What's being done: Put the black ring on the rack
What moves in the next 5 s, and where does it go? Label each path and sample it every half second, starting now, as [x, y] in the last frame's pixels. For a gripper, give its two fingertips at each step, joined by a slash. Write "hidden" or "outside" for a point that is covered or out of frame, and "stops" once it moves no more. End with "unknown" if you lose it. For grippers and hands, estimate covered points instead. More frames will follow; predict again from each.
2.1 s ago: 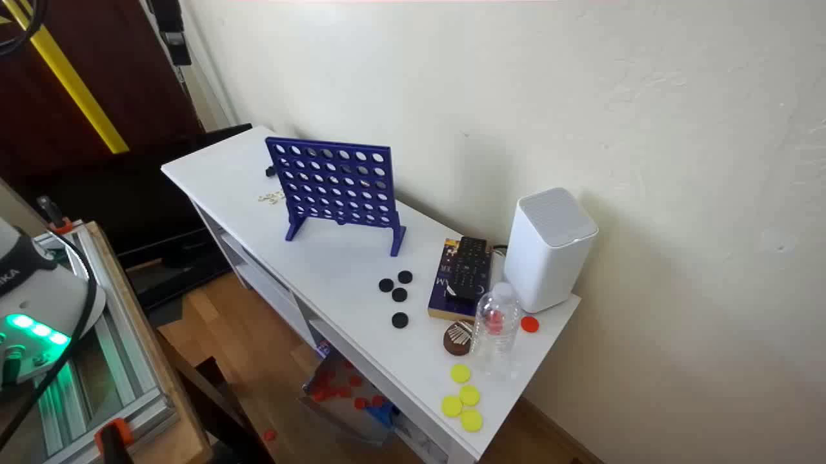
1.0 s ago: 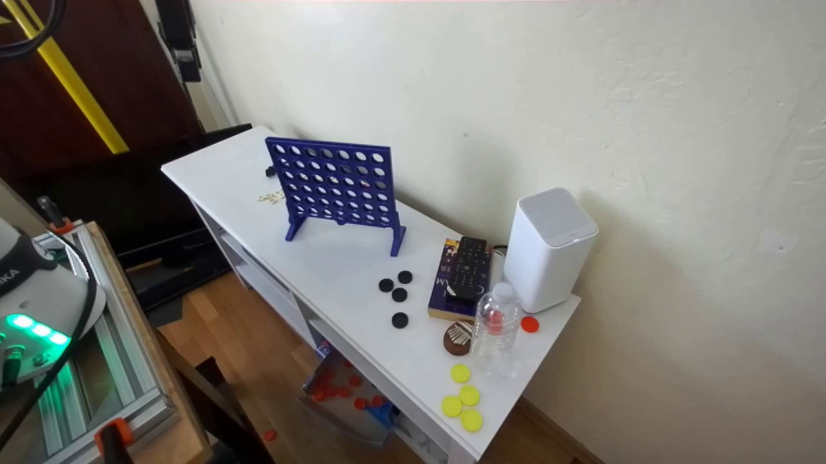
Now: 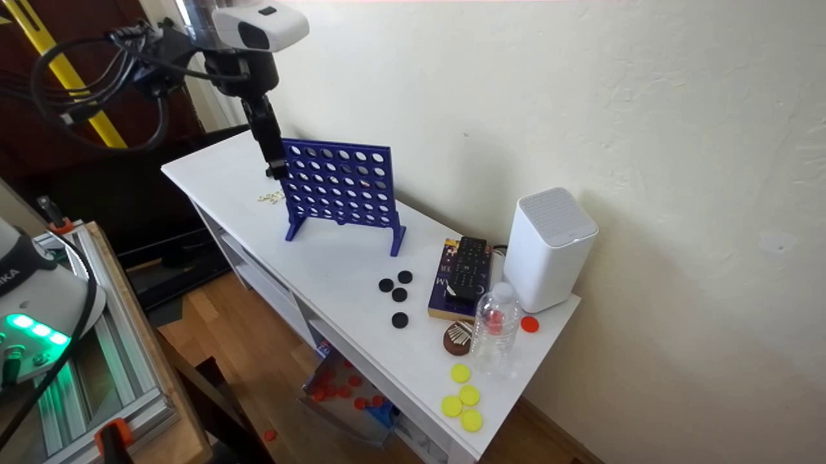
gripper: [282, 177]/[272, 148] [290, 200]/[285, 167] [287, 215]/[283, 183] [329, 240]/[321, 210] [369, 260]/[348, 234] [392, 270]/[365, 246] [403, 267]/[375, 244] [408, 273]/[377, 253] [417, 278]/[385, 259] [421, 280]/[390, 262] [424, 284]/[393, 266]

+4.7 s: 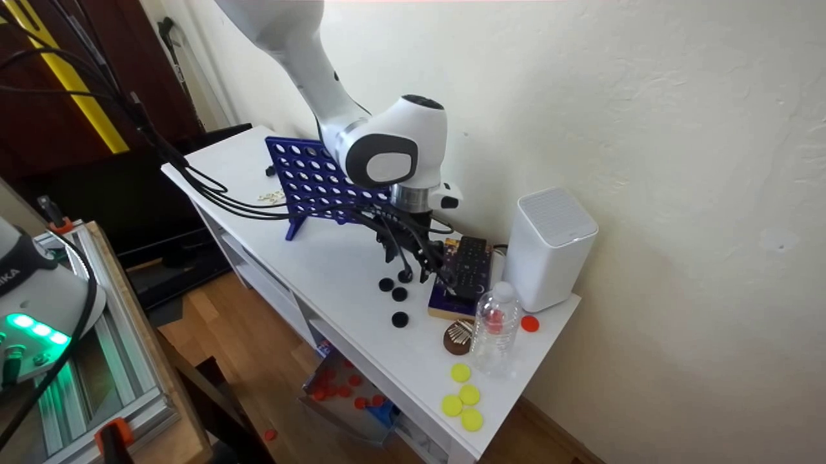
gripper: [422, 283]/[391, 264] [425, 283]/[395, 266] [426, 282]/[394, 265] [421, 289]/[393, 275] [419, 288]/[396, 276] [423, 288]/[394, 274] [423, 288]/[394, 273] [420, 287]/[398, 275] [418, 282]/[406, 276] [424, 284]/[411, 277] [427, 277]/[414, 270]

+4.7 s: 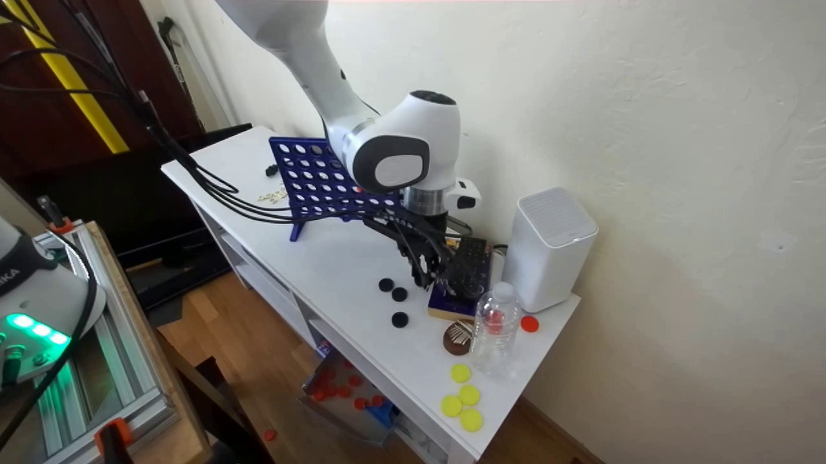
gripper: [429, 284]/[416, 277] [419, 260]/[405, 254] [396, 211]/[381, 207] [390, 187]/[375, 183] [385, 171]/[369, 167] [378, 155]/[362, 152] [379, 141]/[363, 137] [383, 134]/[366, 130] stops

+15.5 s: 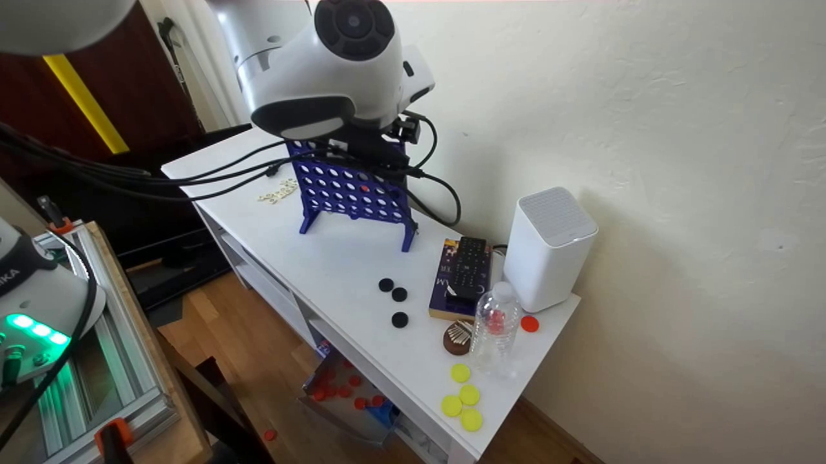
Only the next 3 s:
gripper: [401, 144]/[359, 132] [397, 142]/[354, 131] [392, 130]/[347, 120] [394, 125]/[348, 113] [396, 134]/[350, 119] [387, 158]/[342, 141] [366, 188]/[322, 165]

